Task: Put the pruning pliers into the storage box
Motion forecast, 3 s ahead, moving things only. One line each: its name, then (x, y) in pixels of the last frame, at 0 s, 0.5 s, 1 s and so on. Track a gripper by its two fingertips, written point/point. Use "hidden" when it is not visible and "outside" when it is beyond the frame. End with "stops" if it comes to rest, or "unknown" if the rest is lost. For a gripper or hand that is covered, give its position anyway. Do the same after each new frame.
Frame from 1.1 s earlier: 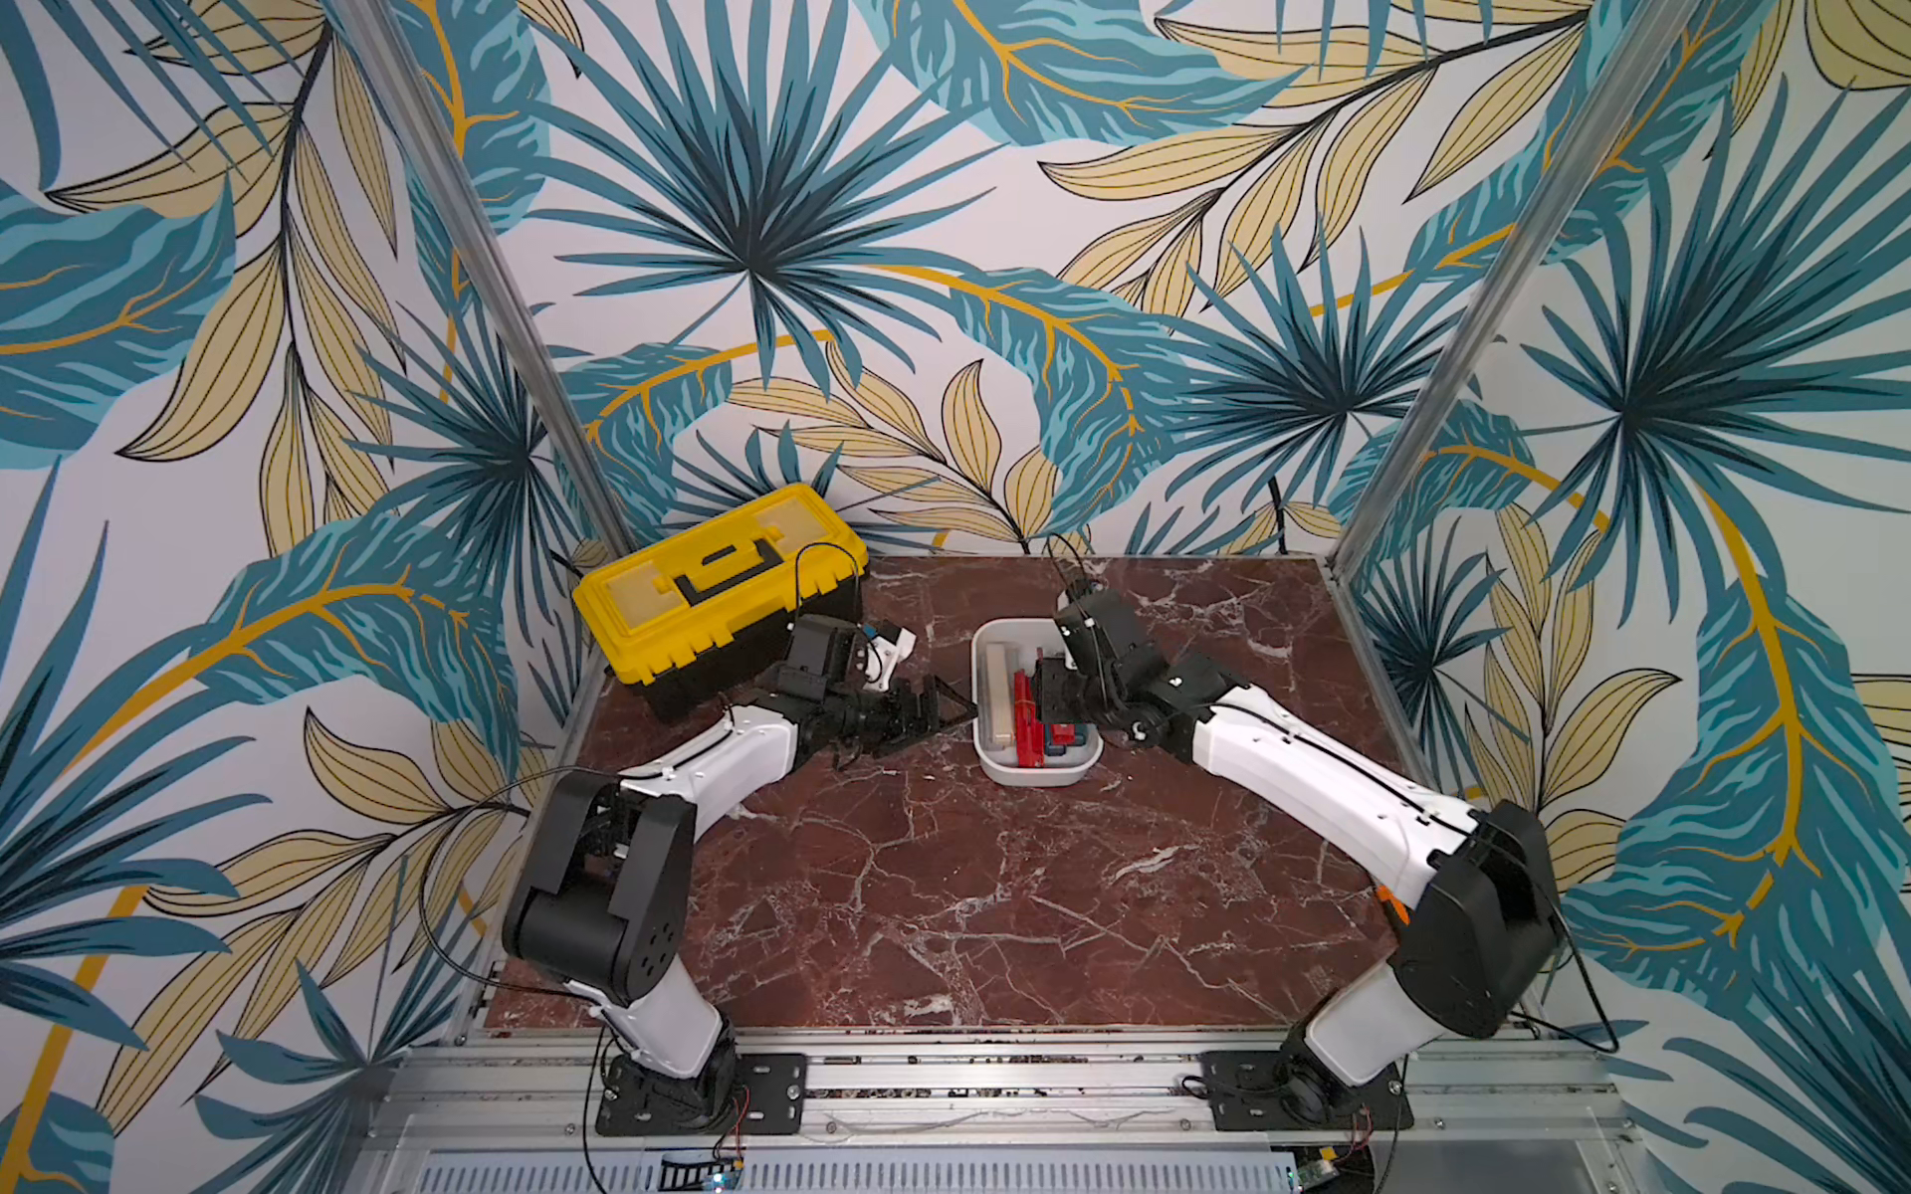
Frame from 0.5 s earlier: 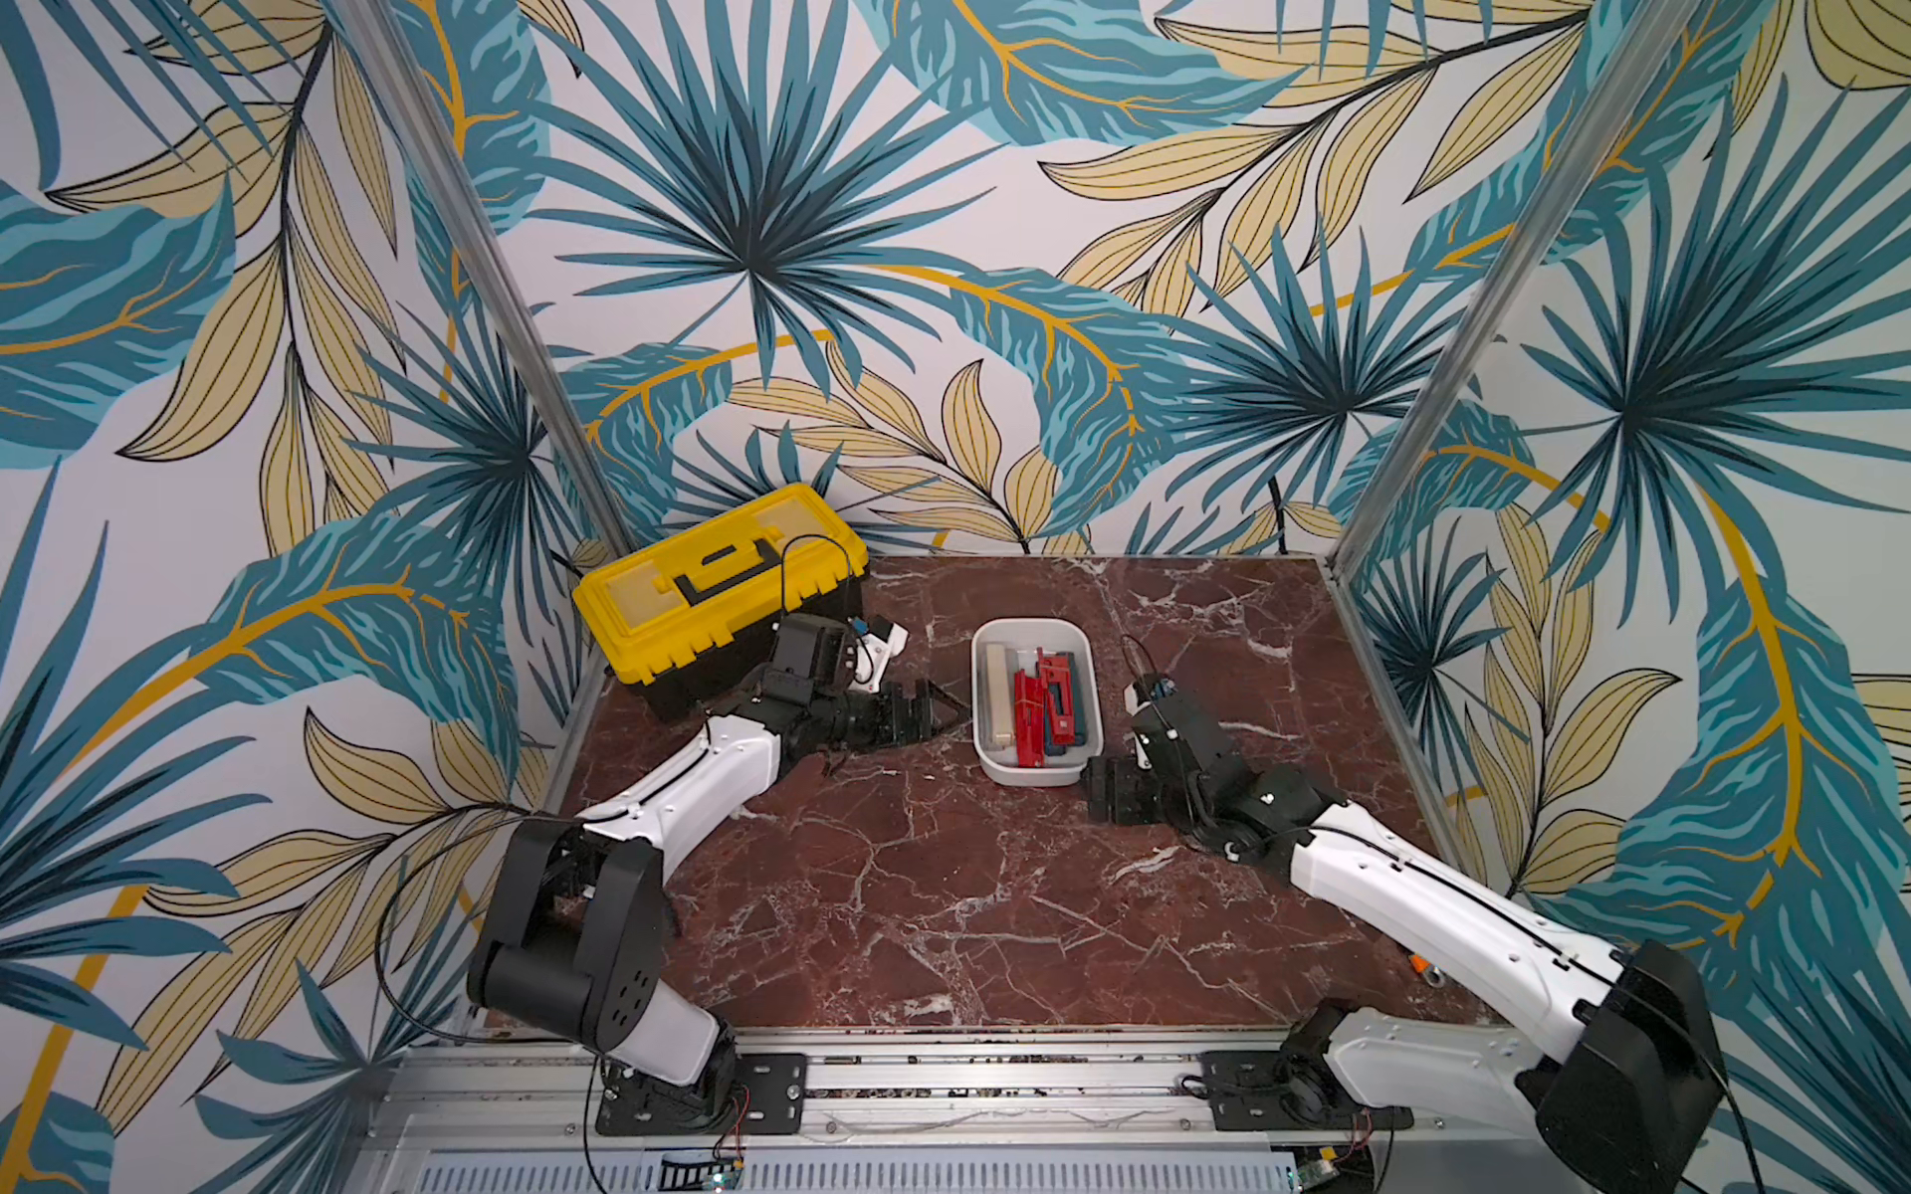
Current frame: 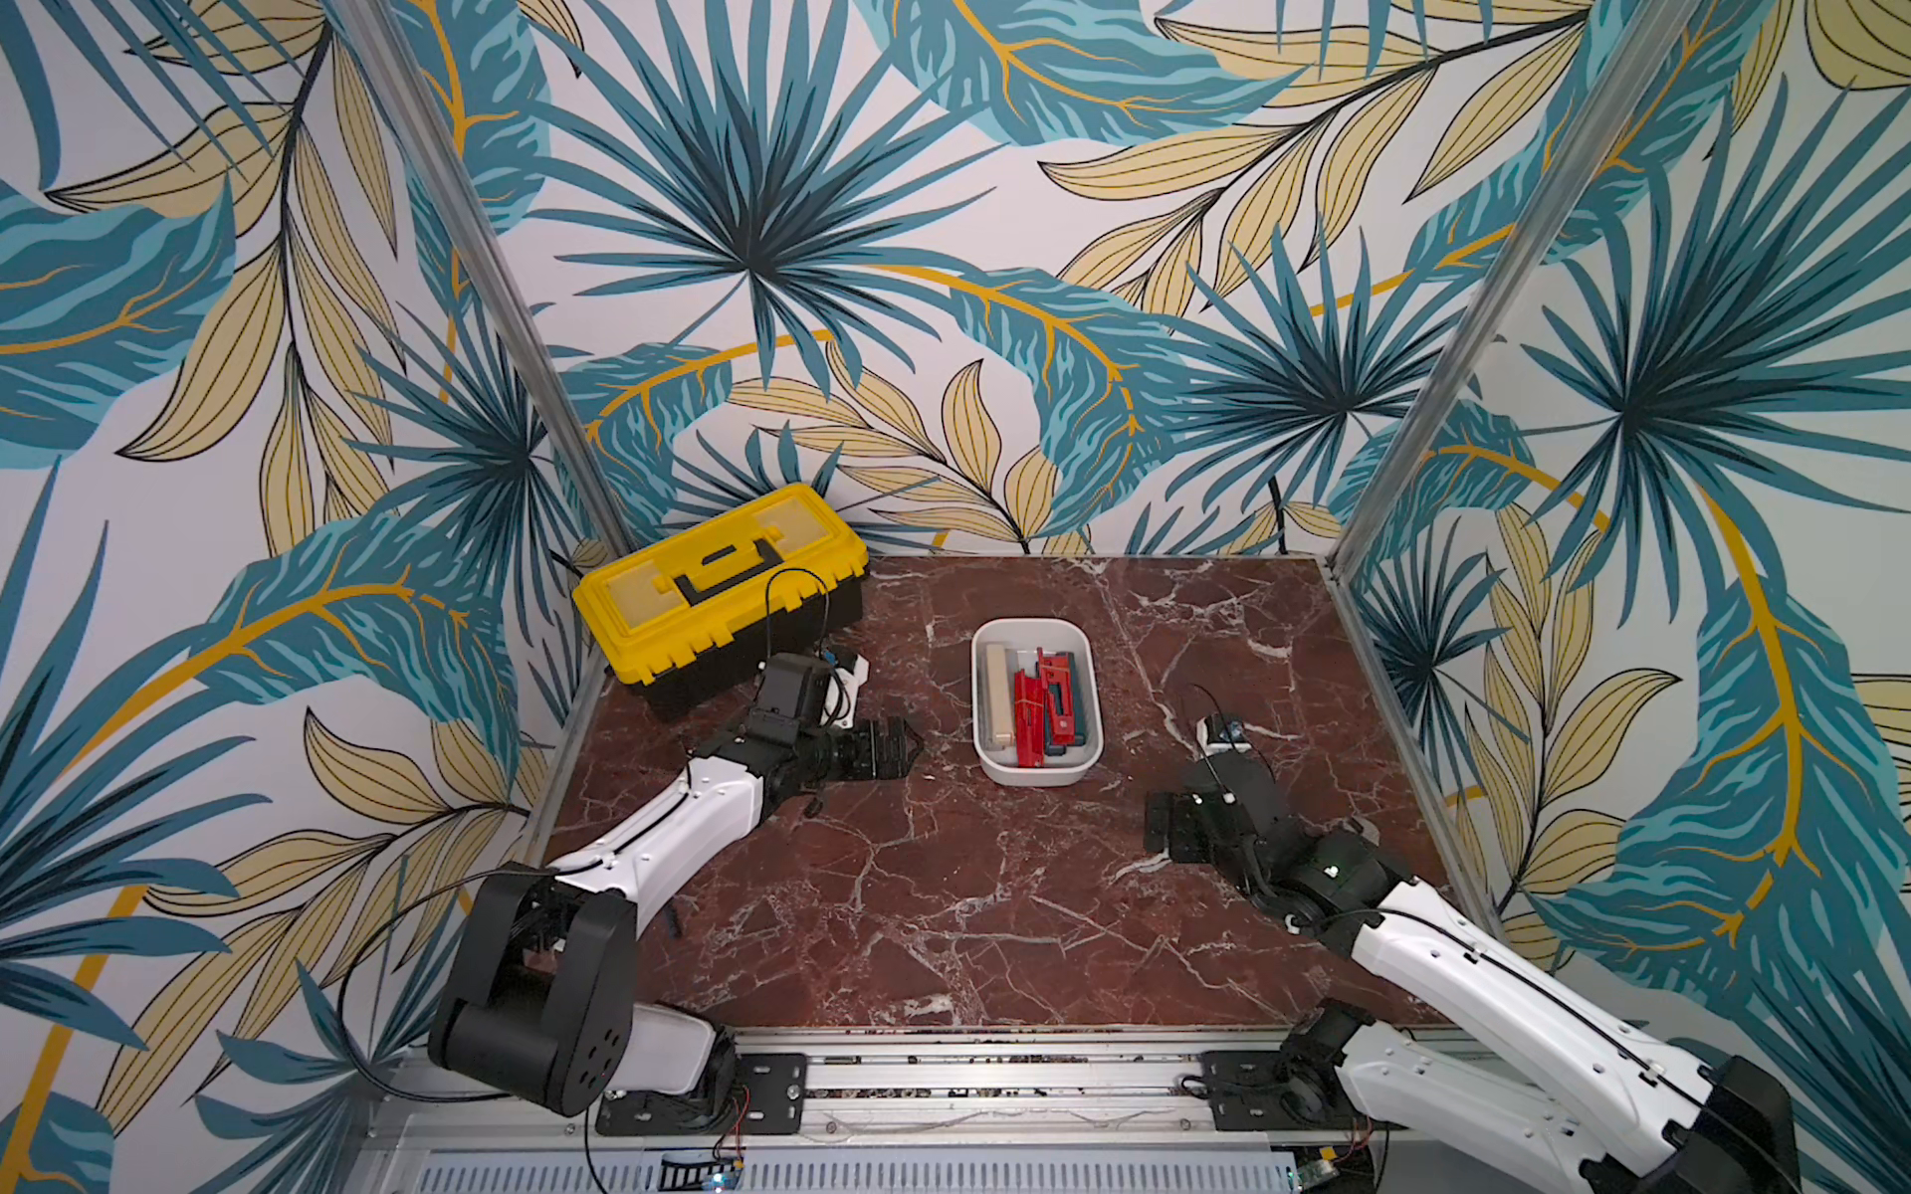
robot's left gripper: (860, 752)/(921, 746) (765, 741)/(839, 735) (723, 744)/(798, 744) (710, 719)/(784, 716) (731, 715)/(804, 721) stops
robot's right gripper: (1150, 798)/(1230, 795) (1181, 755)/(1265, 751) (1180, 746)/(1257, 743) (1163, 718)/(1239, 714) (1181, 718)/(1258, 718) (1192, 718)/(1267, 716) (1211, 707)/(1285, 716)

